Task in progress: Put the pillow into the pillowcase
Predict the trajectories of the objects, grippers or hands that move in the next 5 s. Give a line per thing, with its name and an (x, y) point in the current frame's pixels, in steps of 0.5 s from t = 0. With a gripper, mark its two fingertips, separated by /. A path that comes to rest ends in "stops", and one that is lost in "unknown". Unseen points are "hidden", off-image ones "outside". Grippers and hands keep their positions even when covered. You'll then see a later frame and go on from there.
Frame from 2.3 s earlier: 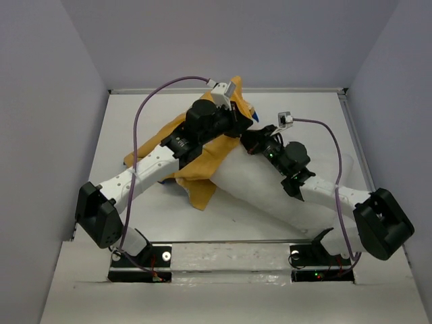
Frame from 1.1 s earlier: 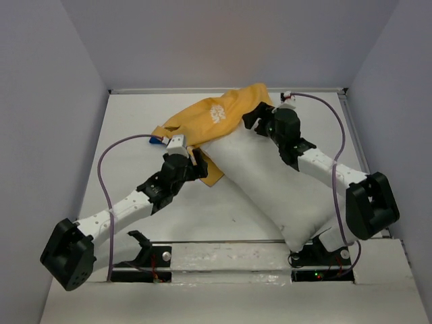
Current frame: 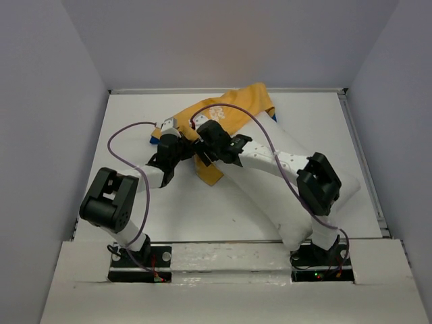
white pillow: (278, 178) (277, 171) (277, 159) (280, 153) (283, 152) (283, 153) (283, 153) (278, 166) (275, 173) (276, 172) (270, 175)
yellow and blue pillowcase: (215, 123) (205, 127) (198, 132) (194, 137) (196, 142) (199, 146) (199, 146) (196, 153) (194, 157) (195, 155) (198, 143)
robot's left gripper: (195, 144)/(195, 144) (202, 153)/(202, 153) (214, 143)/(214, 143) (227, 157)/(227, 157) (209, 110)/(225, 112) (219, 112)/(234, 114) (233, 108)/(233, 108) (227, 111)/(237, 113) (227, 113)/(230, 115) (228, 112)/(228, 112) (234, 108)/(234, 108)
robot's right gripper: (207, 154)/(220, 144) (216, 137)/(216, 137) (215, 123)/(215, 123) (206, 126)/(206, 126) (216, 145)/(229, 145) (255, 137)/(263, 137) (259, 137)/(259, 137) (248, 150)/(248, 150) (245, 156)/(245, 156) (235, 138)/(252, 131) (233, 143)/(247, 133)

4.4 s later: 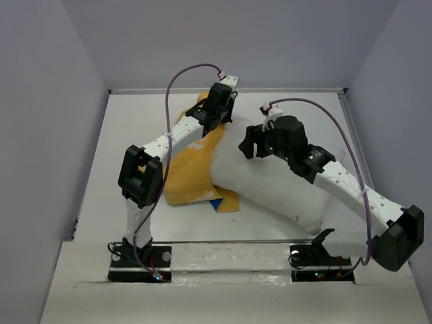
white pillow: (277, 171) (271, 174) (266, 177) (264, 180) (274, 180) (285, 181) (275, 181) stops
yellow and blue pillowcase: (194, 157) (197, 145) (200, 133) (205, 122) (216, 121) (227, 119) (225, 119) (225, 119) (225, 119) (224, 119) (218, 120)
robot's left gripper: (228, 113)/(228, 113) (233, 107)/(233, 107) (248, 112)/(248, 112) (267, 107)/(267, 107) (270, 124)/(270, 124) (248, 139)/(267, 143) (194, 164)/(208, 163) (210, 136)/(221, 137) (215, 135)/(215, 135) (218, 140)/(218, 140) (230, 139)/(230, 139)
robot's right gripper: (238, 146)/(253, 141) (235, 137)/(251, 128) (234, 147)/(234, 147) (239, 130)/(239, 130) (248, 128)/(248, 128) (277, 127)/(280, 131) (267, 124)/(282, 128) (230, 144)/(243, 141) (223, 143)/(242, 137) (233, 140)/(233, 140) (243, 125)/(243, 125)

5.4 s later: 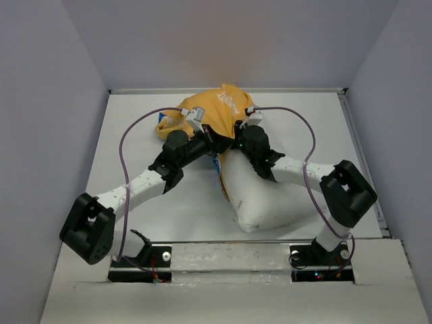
white pillow: (269, 176) (270, 176) (271, 176) (271, 176) (269, 179) (260, 187) (254, 194) (254, 195) (250, 189) (248, 182) (249, 180)
yellow and blue pillowcase: (209, 123) (206, 130) (204, 134) (203, 135) (201, 135) (199, 136) (200, 137) (204, 133) (213, 120) (233, 105) (242, 106)
robot's left gripper: (236, 141)/(236, 141) (229, 154)/(238, 154) (218, 110)/(237, 112) (233, 105)/(249, 109) (239, 109)/(243, 111) (240, 117)/(240, 117) (250, 111)/(250, 111) (256, 122)/(256, 122) (272, 132)/(272, 132) (263, 140)/(263, 140) (258, 142)/(272, 147)
robot's right gripper: (225, 131)/(225, 131) (225, 134)/(225, 134) (220, 146)/(235, 143) (257, 133)/(277, 133) (259, 140)/(259, 140) (247, 152)/(247, 152) (249, 139)/(267, 136) (237, 144)/(241, 144) (236, 130)/(236, 130) (245, 127)/(245, 127) (261, 131)/(261, 131)

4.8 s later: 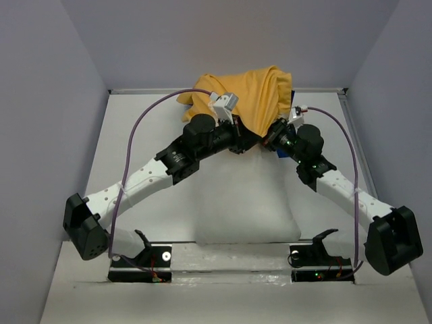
white pillow: (246, 181) (254, 178) (253, 178) (252, 178) (259, 169) (264, 161) (255, 168) (255, 169) (234, 193) (221, 204) (219, 201)
yellow and blue pillowcase: (242, 100) (243, 115) (243, 115) (243, 115) (228, 115) (198, 119) (189, 126) (189, 127) (176, 135) (163, 140) (165, 139)
robot's left gripper: (261, 138)/(261, 138) (238, 145)/(257, 149) (193, 168)/(208, 164) (199, 163)/(212, 159) (214, 157)/(214, 157) (215, 164)/(215, 164) (201, 152)/(214, 153) (198, 123)/(216, 124) (220, 120)/(236, 125) (203, 137)/(220, 139) (190, 152)/(195, 151)
robot's right gripper: (249, 130)/(249, 130) (270, 120)/(282, 128) (239, 139)/(259, 136) (218, 154)/(240, 145) (248, 138)/(248, 138) (248, 129)/(248, 129) (224, 141)/(244, 137) (259, 143)/(279, 144) (234, 167)/(234, 167) (234, 162)/(242, 159) (226, 174)/(226, 174)

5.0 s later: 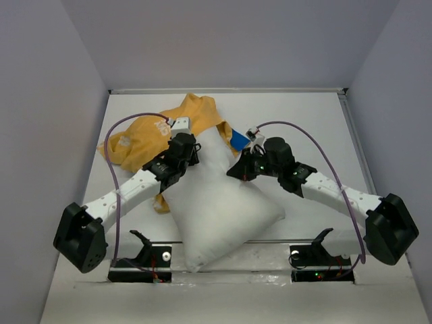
white pillow: (219, 201) (203, 194) (194, 190) (198, 191) (202, 193) (200, 188) (196, 174) (180, 165) (193, 176) (211, 181) (221, 183)
yellow and blue pillowcase: (165, 139) (214, 135) (242, 132) (241, 132) (239, 131) (245, 135) (262, 149) (259, 151) (276, 166) (287, 166) (289, 158)
robot's left gripper: (190, 152)/(195, 151) (210, 137)/(216, 137) (217, 154)/(234, 158) (228, 167)/(237, 170) (235, 168)/(235, 168) (242, 164)/(242, 164) (238, 154)/(238, 154) (216, 126)/(216, 126) (235, 144)/(235, 144) (220, 126)/(243, 127) (203, 150)/(210, 150)
robot's right gripper: (226, 174)/(226, 174) (214, 185)/(224, 180) (250, 155)/(260, 152) (259, 160)/(271, 157) (274, 156)/(279, 155) (250, 167)/(250, 167) (239, 185)/(239, 185) (216, 130)/(216, 130) (231, 153)/(231, 153) (246, 175)/(264, 172) (262, 167)/(282, 168)

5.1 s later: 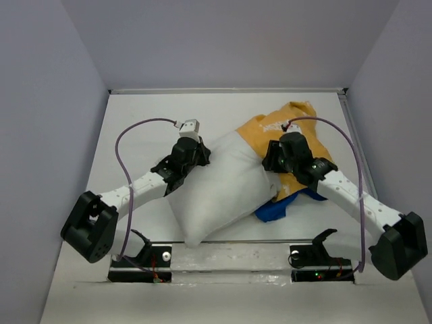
white pillow: (223, 184) (258, 173) (255, 169) (256, 170) (251, 185) (250, 186) (257, 196) stops
yellow and blue pillowcase: (289, 155) (154, 143) (146, 181) (147, 179) (145, 175) (144, 174) (155, 162) (155, 157) stops
robot's left gripper: (210, 152)/(210, 152) (241, 181)/(246, 182) (206, 142)/(220, 142) (203, 152)/(206, 151) (226, 141)/(235, 142) (194, 145)/(210, 146) (223, 144)/(223, 144) (226, 139)/(240, 144) (230, 140)/(231, 141) (231, 134)/(231, 134) (233, 129)/(233, 129)
robot's right gripper: (264, 161)/(272, 162) (214, 126)/(219, 125) (230, 133)/(246, 128) (250, 152)/(250, 152) (250, 167)/(250, 167) (223, 151)/(238, 143) (239, 160)/(239, 160) (242, 163)/(245, 163) (242, 163)/(248, 162) (237, 163)/(251, 160) (217, 162)/(230, 156)

